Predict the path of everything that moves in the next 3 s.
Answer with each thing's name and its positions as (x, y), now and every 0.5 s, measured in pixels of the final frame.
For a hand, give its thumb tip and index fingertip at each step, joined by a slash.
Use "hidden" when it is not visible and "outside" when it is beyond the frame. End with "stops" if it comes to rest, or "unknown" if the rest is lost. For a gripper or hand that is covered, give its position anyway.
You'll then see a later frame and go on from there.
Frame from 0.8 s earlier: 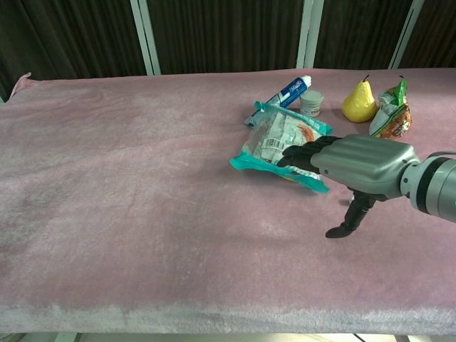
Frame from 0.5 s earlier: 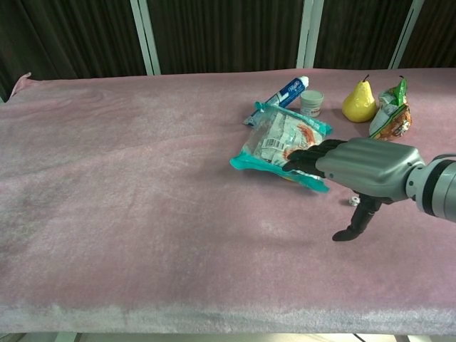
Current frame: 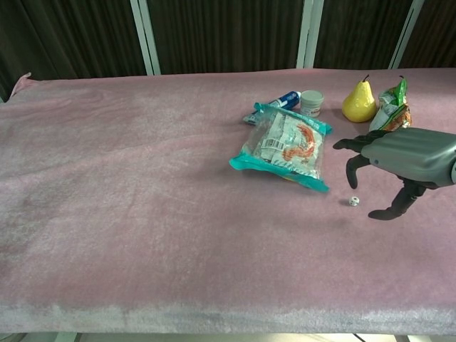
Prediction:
small white die: (354, 202) (354, 202) (354, 202) (356, 202) (336, 170) (356, 216) (361, 214)
robot hand: (370, 215)/(354, 187) (359, 209)/(352, 192) (353, 209)/(351, 197) (350, 207)/(355, 199) (331, 175)/(335, 167) (348, 172)/(306, 83) outside

